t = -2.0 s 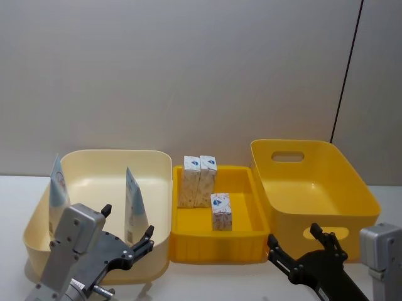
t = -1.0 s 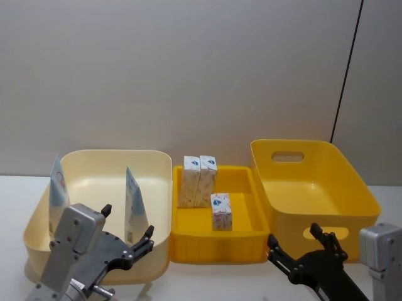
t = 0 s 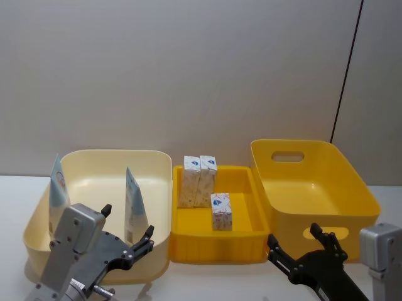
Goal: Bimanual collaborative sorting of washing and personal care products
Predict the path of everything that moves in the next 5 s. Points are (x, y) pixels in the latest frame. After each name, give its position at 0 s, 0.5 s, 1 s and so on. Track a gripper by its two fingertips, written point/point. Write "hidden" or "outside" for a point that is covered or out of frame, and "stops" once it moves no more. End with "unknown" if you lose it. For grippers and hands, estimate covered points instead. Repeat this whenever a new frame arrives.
right gripper: (271, 236)/(314, 225) (256, 229)/(299, 218) (242, 222)/(285, 212) (227, 215)/(270, 204) (215, 208)/(257, 197) (208, 206)/(250, 195) (205, 206)/(245, 195) (204, 210)/(241, 200) (205, 213)/(237, 204) (210, 212)/(231, 206) (211, 208)/(231, 203)

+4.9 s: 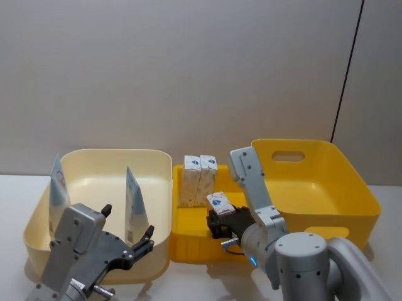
red-patterned tissue pack: (222, 218) (223, 202) (236, 168) (286, 135) (323, 133) (322, 143) (305, 178) (293, 212) (293, 218) stops
left gripper: (109, 206)/(151, 227) (109, 206)/(151, 227) (109, 206)/(151, 227) (109, 206)/(151, 227) (109, 206)/(151, 227) (109, 206)/(151, 227) (109, 206)/(151, 227) (109, 206)/(151, 227) (110, 202)/(153, 223) (116, 186)/(157, 207) (118, 175)/(159, 195)
right gripper: (210, 212)/(231, 206) (211, 194)/(232, 189) (224, 160)/(246, 155) (273, 127)/(296, 123) (311, 124)/(334, 120) (312, 132)/(332, 129) (302, 134)/(327, 130) (293, 135)/(331, 129) stops

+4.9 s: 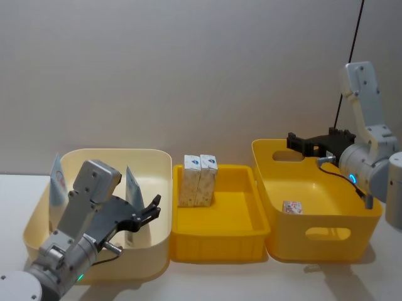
blue and white cleanser tube: (136, 211) (136, 211) (136, 211) (136, 211) (136, 211) (135, 211) (134, 211) (133, 211) (132, 211) (132, 207) (133, 201)
left gripper: (118, 176)/(159, 196) (117, 170)/(158, 191) (116, 168)/(157, 188) (116, 171)/(157, 193) (120, 179)/(152, 195) (126, 187)/(146, 197) (131, 194)/(142, 199) (132, 194)/(141, 198) (132, 194)/(140, 198) (133, 189)/(141, 193) (134, 182)/(142, 186)

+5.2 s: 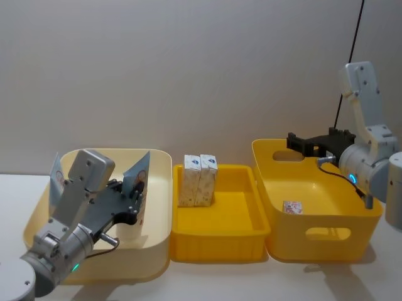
blue and white cleanser tube: (134, 199) (135, 190) (136, 182) (141, 166) (148, 143) (153, 124) (155, 121) stops
left gripper: (134, 179)/(143, 183) (136, 169)/(144, 173) (137, 162)/(145, 166) (141, 147)/(149, 150) (149, 124)/(157, 128) (155, 106)/(163, 109) (156, 104)/(164, 107) stops
right gripper: (290, 135)/(332, 129) (290, 135)/(332, 129) (290, 135)/(332, 129) (277, 138)/(317, 130) (256, 144)/(292, 132) (233, 149)/(266, 133) (202, 148)/(233, 128) (171, 147)/(199, 123) (168, 150)/(192, 125) (163, 149)/(186, 125) (153, 151)/(176, 127)

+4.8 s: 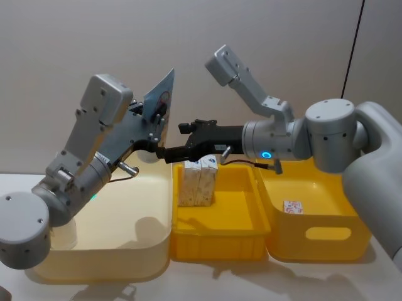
blue and white cleanser tube: (156, 119) (156, 119) (155, 120) (154, 120) (154, 120) (154, 120) (154, 120) (160, 116) (190, 100) (222, 85) (267, 87)
left gripper: (157, 102)/(165, 105) (157, 102)/(165, 105) (157, 102)/(165, 105) (157, 102)/(165, 105) (156, 102)/(165, 105) (155, 101)/(165, 105) (150, 96)/(170, 107) (142, 88)/(177, 112) (140, 88)/(179, 113) stops
right gripper: (157, 151)/(180, 127) (147, 150)/(171, 126) (136, 146)/(159, 125) (136, 145)/(154, 128) (136, 144)/(150, 130) (136, 144)/(150, 130) (136, 144)/(150, 130) (141, 140)/(155, 126) (170, 121)/(184, 109) (203, 104)/(217, 93) (249, 107)/(263, 100)

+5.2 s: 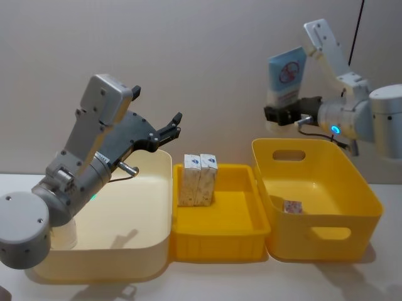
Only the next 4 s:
blue and white cleanser tube: (284, 90) (302, 108) (309, 128) (297, 161) (294, 193) (296, 198) stops
right gripper: (266, 112)/(280, 105) (285, 132)/(298, 126) (295, 151)/(306, 144) (303, 164)/(308, 157) (308, 168)/(309, 161) (311, 170)/(310, 162) stops

